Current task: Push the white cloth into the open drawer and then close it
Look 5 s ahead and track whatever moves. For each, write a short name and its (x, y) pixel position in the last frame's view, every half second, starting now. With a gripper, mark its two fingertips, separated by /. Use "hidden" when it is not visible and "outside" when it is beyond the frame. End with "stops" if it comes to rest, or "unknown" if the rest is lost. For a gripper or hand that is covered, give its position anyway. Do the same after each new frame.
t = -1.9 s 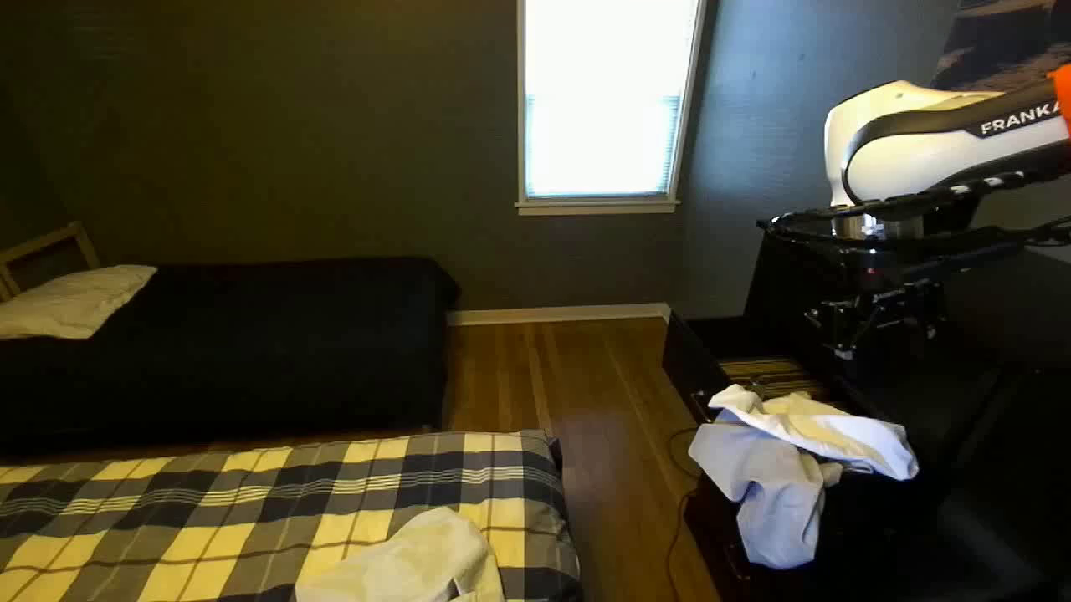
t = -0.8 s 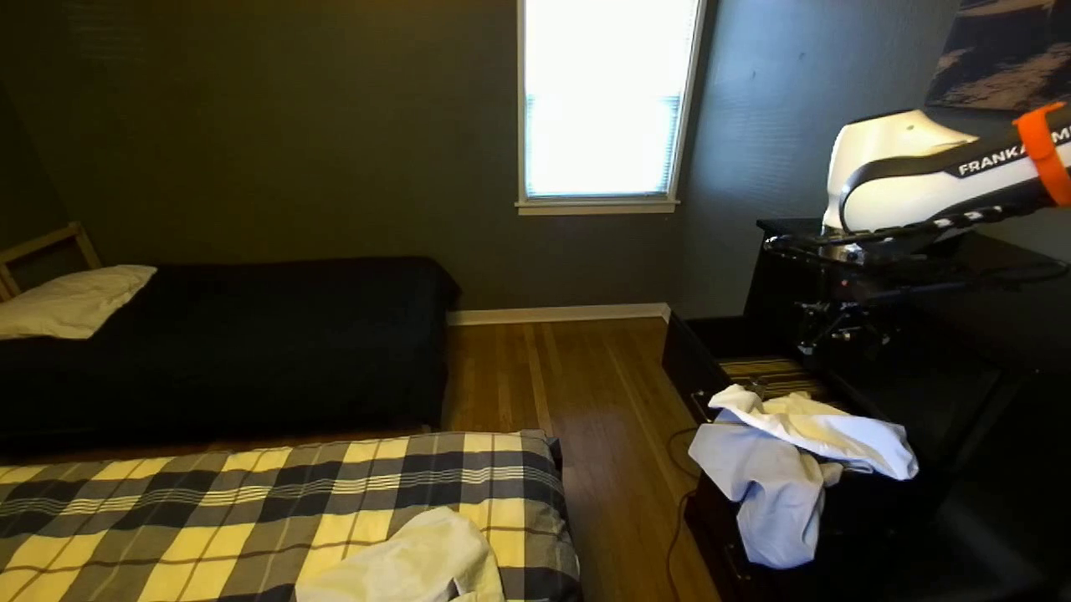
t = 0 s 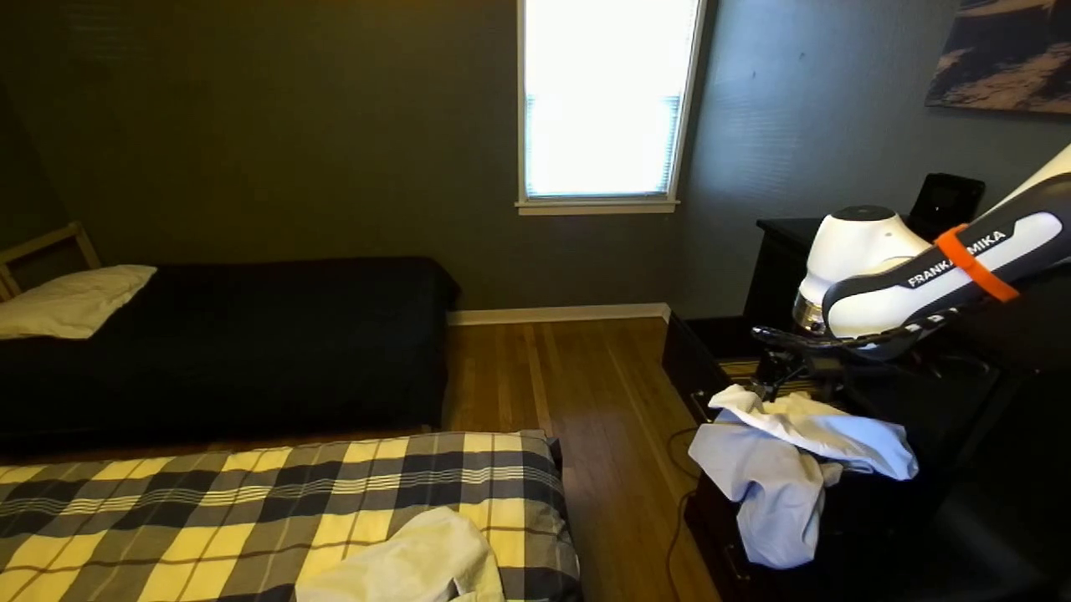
white cloth: (793, 465) (793, 465) (793, 464) (793, 464) (793, 462) (795, 451) (796, 440) (799, 436) (803, 437) stops
gripper: (823, 396)/(772, 398) (822, 396)/(771, 398) (802, 402)/(757, 407) (791, 412)/(750, 422) (781, 417)/(751, 428) (769, 421)/(761, 424) (774, 405)/(773, 405) (815, 373)/(814, 373) (844, 406)/(842, 406) (830, 443)/(828, 442) (828, 453)/(821, 451)

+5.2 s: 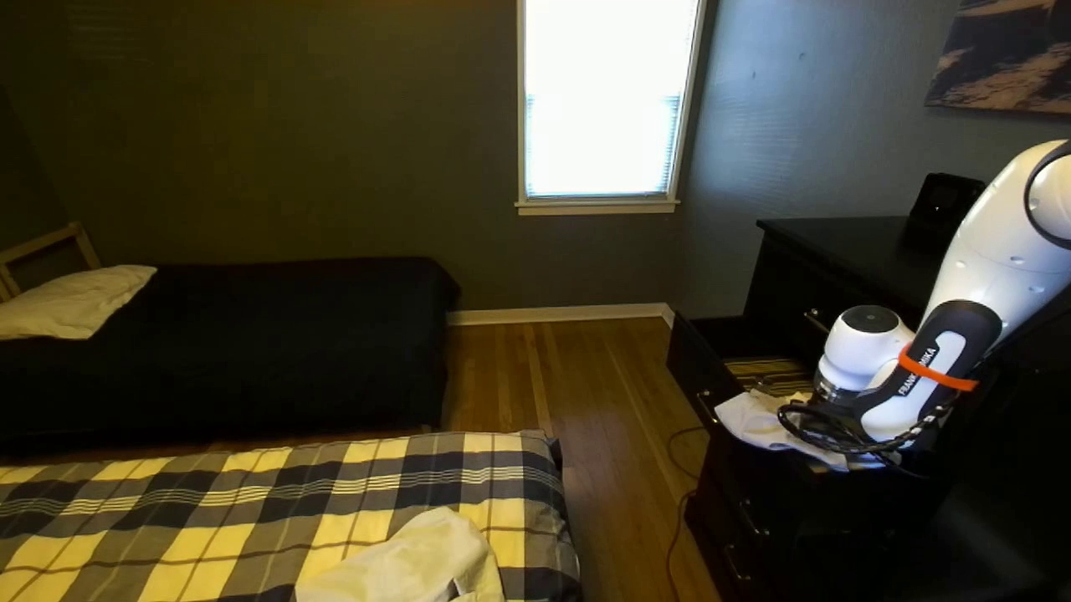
gripper: (827, 442)/(808, 438) (817, 389)/(774, 376) (763, 394)/(720, 385) (757, 431)/(713, 429) (778, 407)/(733, 411) (784, 418)/(745, 425) (793, 429)/(757, 439) (786, 439)/(771, 443) (785, 437)/(774, 439) (780, 413)/(769, 415) (789, 419)/(770, 421)

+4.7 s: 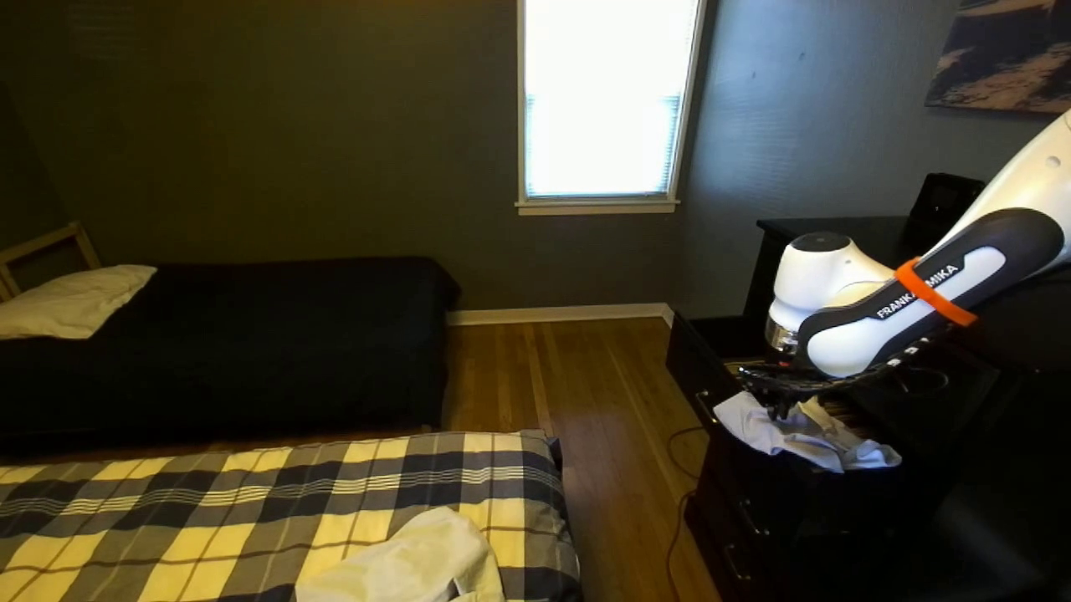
gripper: (781, 414)/(772, 416) (799, 422)/(768, 427) (792, 439)/(781, 441) (786, 427)/(786, 427) (815, 362)/(814, 362) (855, 375)/(854, 375) (851, 440)/(851, 440) (852, 472)/(851, 472) (846, 467)/(830, 464) (846, 412)/(801, 403) (851, 387)/(800, 374)

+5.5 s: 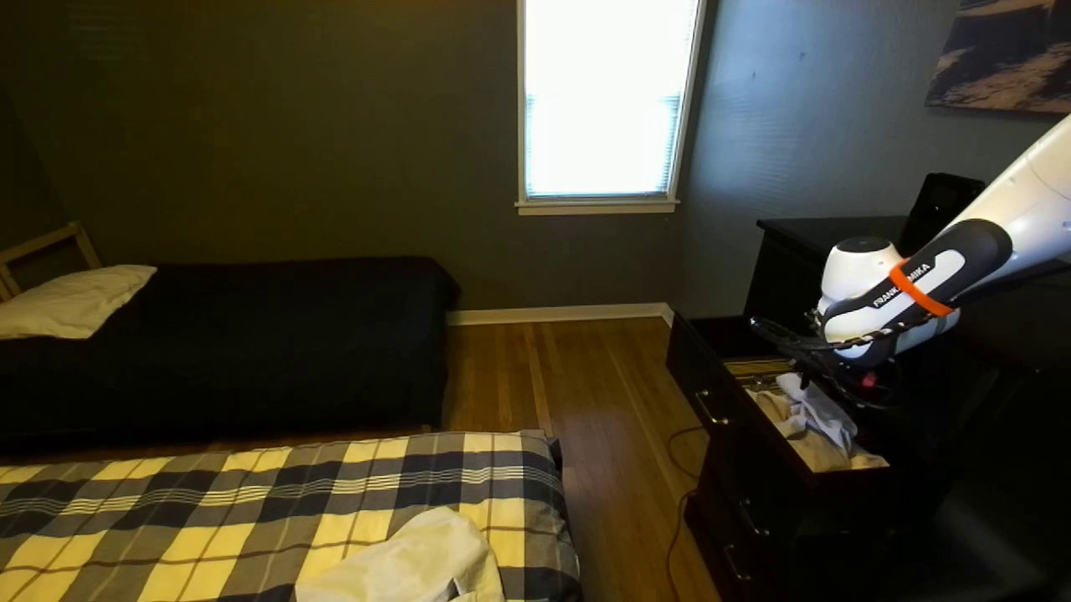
gripper: (851, 410)/(805, 388) (847, 420)/(807, 396) (841, 417)/(803, 392) (823, 431)/(787, 408) (817, 448)/(781, 424) (817, 424)/(782, 400) (808, 391)/(773, 366) (777, 391)/(745, 362) (766, 403)/(737, 374) (765, 406)/(736, 379) (757, 408)/(730, 381)

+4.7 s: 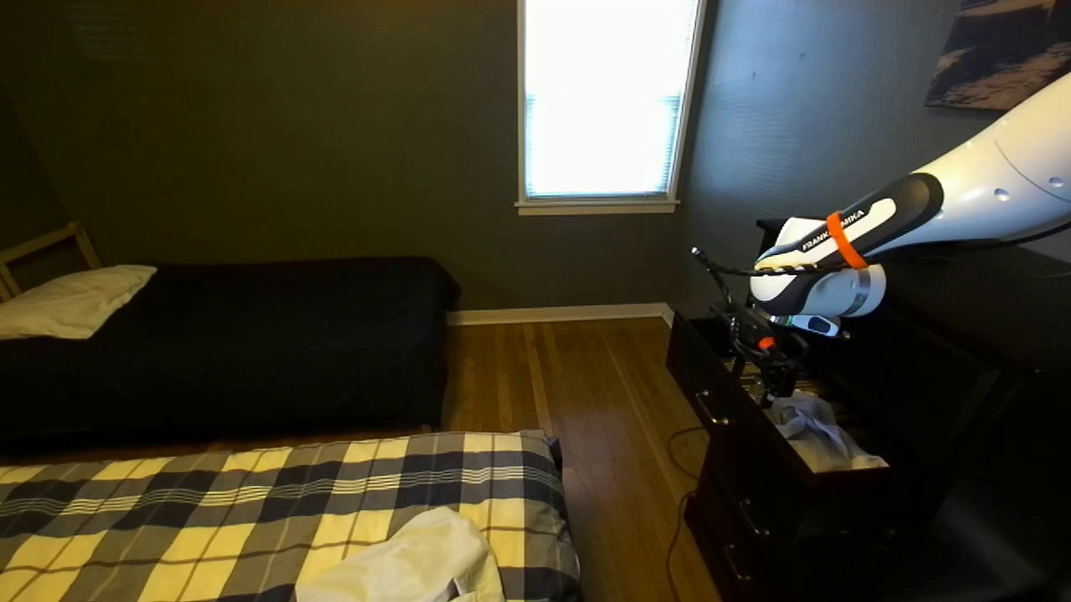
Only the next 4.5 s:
white cloth: (817, 433) (817, 433) (817, 433) (818, 433) (833, 431) (849, 428) (860, 426) hidden hidden hidden
black dresser drawer: (788, 423) (788, 423) (788, 423) (789, 423) (805, 421) (821, 419) (841, 417) (859, 415) stops
gripper: (764, 406)/(736, 379) (755, 412)/(730, 385) (750, 424)/(727, 396) (748, 429)/(727, 400) (759, 429)/(739, 400) (779, 423)/(758, 393) (808, 423)/(786, 394) (825, 428)/(800, 399) (786, 422)/(757, 394) (793, 381)/(751, 360)

